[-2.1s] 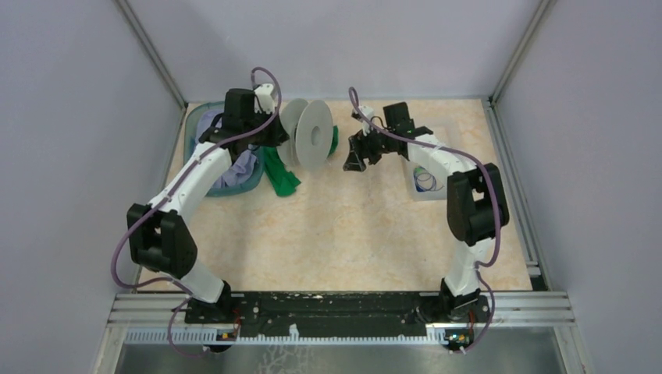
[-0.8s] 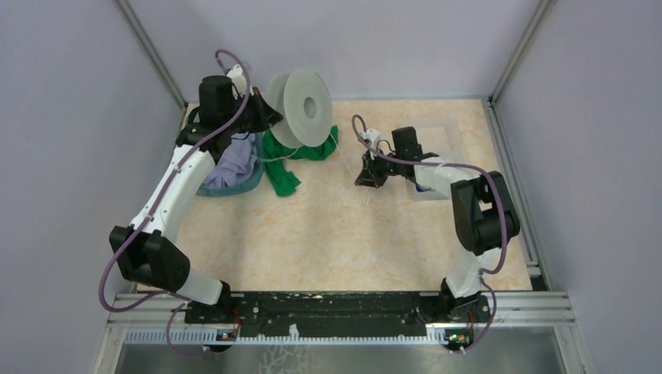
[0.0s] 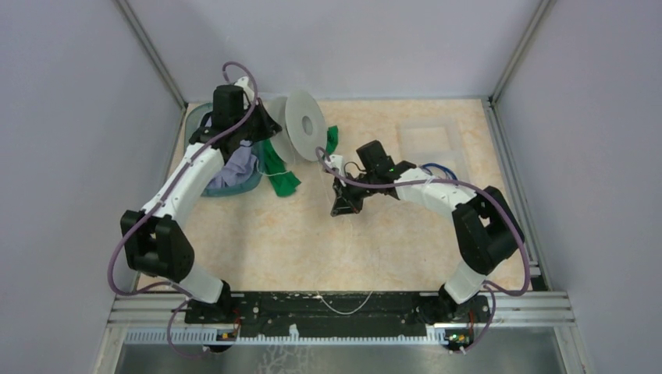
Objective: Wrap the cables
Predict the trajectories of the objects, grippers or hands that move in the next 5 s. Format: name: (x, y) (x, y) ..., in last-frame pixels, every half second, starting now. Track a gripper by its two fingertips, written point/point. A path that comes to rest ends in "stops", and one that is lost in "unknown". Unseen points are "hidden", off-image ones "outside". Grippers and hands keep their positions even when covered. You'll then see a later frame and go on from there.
grey cable spool: (296, 127) (296, 131) (296, 141) (297, 150) (298, 153) (306, 151) (316, 142) (322, 144) stops
thin white cable: (327, 211) (325, 211) (326, 207) (327, 202) (329, 198) (331, 193) (334, 182) (333, 176) stops
robot's left gripper: (278, 127)/(278, 127) (279, 130)/(279, 130) (278, 138)/(280, 138) (273, 136)/(290, 135) (271, 163)/(286, 169) (289, 172)/(289, 172) (296, 147)/(296, 147) (298, 147)/(301, 149) (292, 158)/(309, 167) stops
robot's right gripper: (331, 214)/(331, 214) (329, 212)/(329, 212) (325, 212)/(325, 212) (326, 199)/(327, 198) (328, 184)/(328, 184) (330, 179)/(330, 179) (332, 172)/(332, 172) (335, 163)/(335, 162) (343, 146)/(343, 146) stops

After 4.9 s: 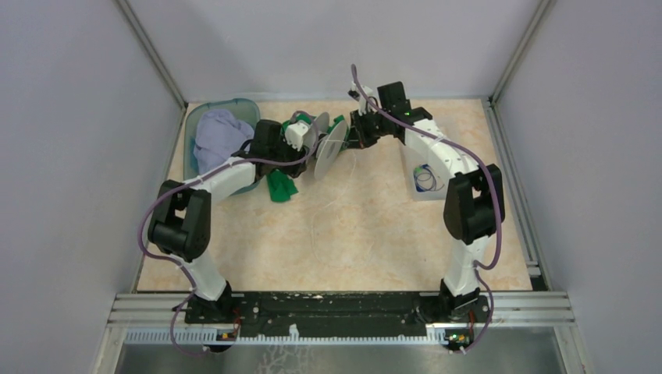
grey cable spool: (326, 146) (325, 146) (327, 145) (330, 145) (331, 142) (323, 135) (321, 135) (328, 141) (335, 146) stops
thin white cable: (334, 173) (333, 172) (332, 164) (331, 157) (331, 161) (324, 159) (323, 165) (327, 171) (331, 175) stops
robot's left gripper: (295, 161)/(306, 168) (301, 164)/(303, 165) (297, 163)/(297, 163) (299, 163)/(299, 163) (302, 159)/(302, 159) (294, 153)/(294, 153) (298, 160)/(298, 160) (314, 161)/(314, 161) (318, 169)/(318, 169) stops
robot's right gripper: (345, 146)/(345, 146) (345, 145)/(345, 145) (346, 137)/(346, 137) (364, 114)/(365, 114) (367, 133)/(367, 132) (369, 141)/(380, 135) (339, 147)/(351, 133) (328, 167)/(339, 145) (334, 177)/(344, 152) (332, 184)/(340, 156) (331, 178)/(339, 157)

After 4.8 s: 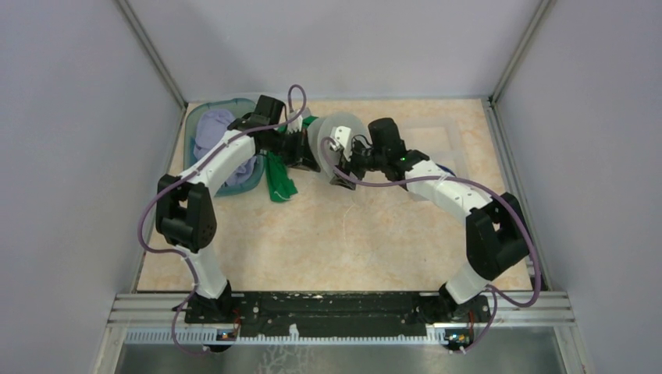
grey cable spool: (339, 148) (341, 149) (345, 149) (349, 149) (349, 150) (348, 150) (347, 151) (347, 152) (346, 151) (339, 138) (333, 130)
thin white cable: (333, 178) (335, 176) (338, 172) (340, 169) (340, 169) (340, 168) (340, 168) (339, 168) (339, 167) (340, 168) (334, 157)
robot's left gripper: (321, 170)/(321, 170) (320, 165)/(326, 163) (305, 157)/(313, 164) (299, 168)/(302, 175) (301, 167)/(302, 171) (300, 162)/(304, 173) (297, 161)/(300, 177) (296, 159)/(296, 175) (302, 165)/(302, 165) (333, 181)/(333, 181) (338, 167)/(340, 170)
robot's right gripper: (332, 178)/(338, 158) (330, 176)/(340, 158) (337, 172)/(349, 157) (337, 168)/(349, 154) (336, 166)/(348, 154) (335, 166)/(347, 154) (336, 168)/(347, 156) (336, 169)/(347, 157) (335, 167)/(346, 156) (324, 143)/(337, 139) (321, 134)/(332, 132)

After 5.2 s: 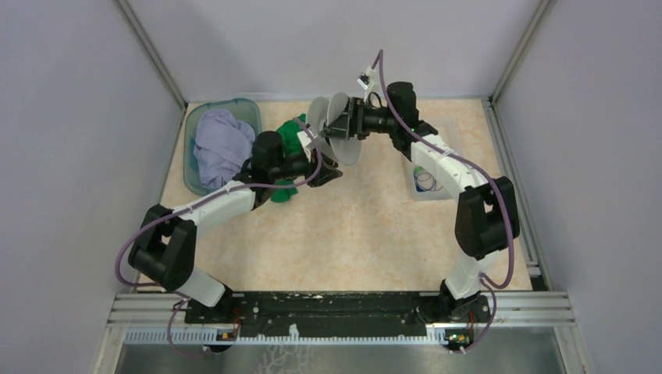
thin white cable: (334, 156) (333, 153) (331, 151) (330, 151) (331, 151) (331, 151) (330, 145) (329, 140) stops
robot's left gripper: (338, 165)/(342, 173) (327, 166)/(336, 187) (311, 166)/(321, 189) (318, 168)/(322, 178) (317, 171)/(320, 180) (313, 174)/(315, 181) (321, 172)/(321, 172) (322, 157)/(322, 157) (321, 153)/(323, 155) (319, 148)/(326, 152) (318, 143)/(324, 145)
robot's right gripper: (322, 132)/(333, 131) (325, 130)/(336, 130) (326, 131)/(336, 130) (326, 132)/(336, 131) (326, 133)/(336, 132) (326, 134)/(336, 132) (326, 131)/(336, 132) (324, 116)/(334, 123) stops

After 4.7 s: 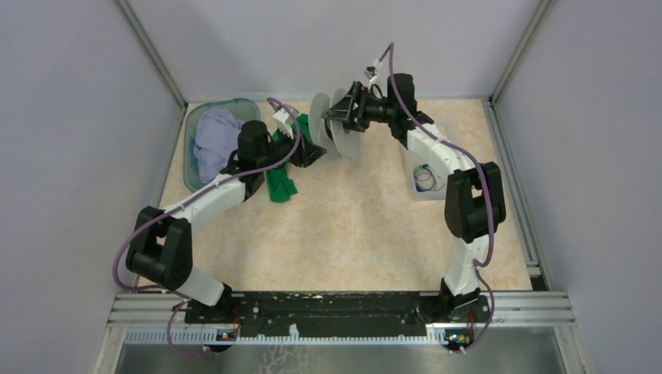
grey cable spool: (335, 124) (335, 124) (335, 126) (336, 116) (331, 123) (314, 141) (302, 145) (298, 145) (295, 145) stops
thin white cable: (328, 139) (328, 140) (328, 141) (324, 137) (322, 139) (310, 151) (302, 155) (299, 157) (298, 159) (300, 163) (310, 178)
robot's left gripper: (318, 146)/(326, 150) (319, 141)/(321, 142) (317, 144)/(318, 145) (313, 134)/(314, 134) (309, 136)/(309, 136) (298, 138)/(298, 138) (282, 130)/(282, 130) (279, 136)/(279, 136) (277, 133)/(277, 133) stops
robot's right gripper: (323, 117)/(333, 124) (323, 118)/(333, 124) (323, 122)/(334, 127) (329, 123)/(341, 121) (323, 124)/(339, 124) (327, 127)/(346, 128) (350, 159)/(368, 156) (348, 179)/(366, 173) (349, 191)/(361, 185) (349, 208)/(349, 208) (320, 188)/(320, 188)

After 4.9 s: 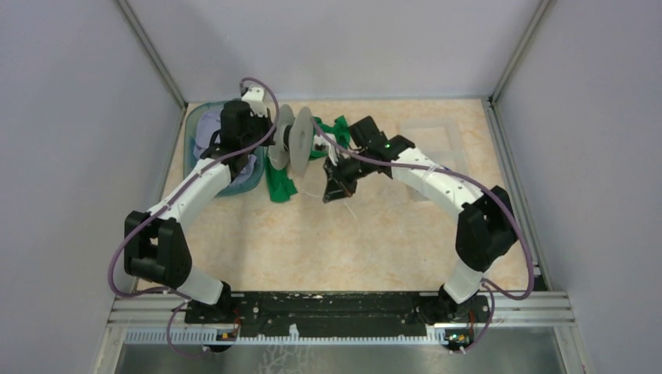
grey cable spool: (291, 141) (304, 150) (311, 161) (311, 154) (305, 145) (299, 136) (289, 132) (297, 146) (299, 145) (300, 143) (300, 137)
thin white cable: (308, 183) (322, 143) (332, 150) (327, 157) (318, 154) (309, 151) (299, 164) (304, 168) (301, 158) (298, 148) (297, 137)
robot's left gripper: (275, 127)/(275, 127) (289, 136)/(289, 136) (296, 145)/(296, 145) (292, 137)/(292, 137) (282, 129)/(282, 129) (275, 120)/(275, 120) (264, 118)/(264, 118) (278, 133)/(278, 133) (290, 138)/(290, 138) (289, 137)/(289, 137) (284, 121)/(284, 121)
robot's right gripper: (324, 201)/(324, 200) (328, 123)/(328, 123) (356, 116)/(357, 116) (359, 153)/(359, 153) (347, 171)/(348, 170) (337, 180)/(340, 178) (313, 201)/(313, 200) (293, 176)/(294, 175) (316, 145)/(317, 144) (333, 169)/(339, 166) (352, 188)/(367, 182)

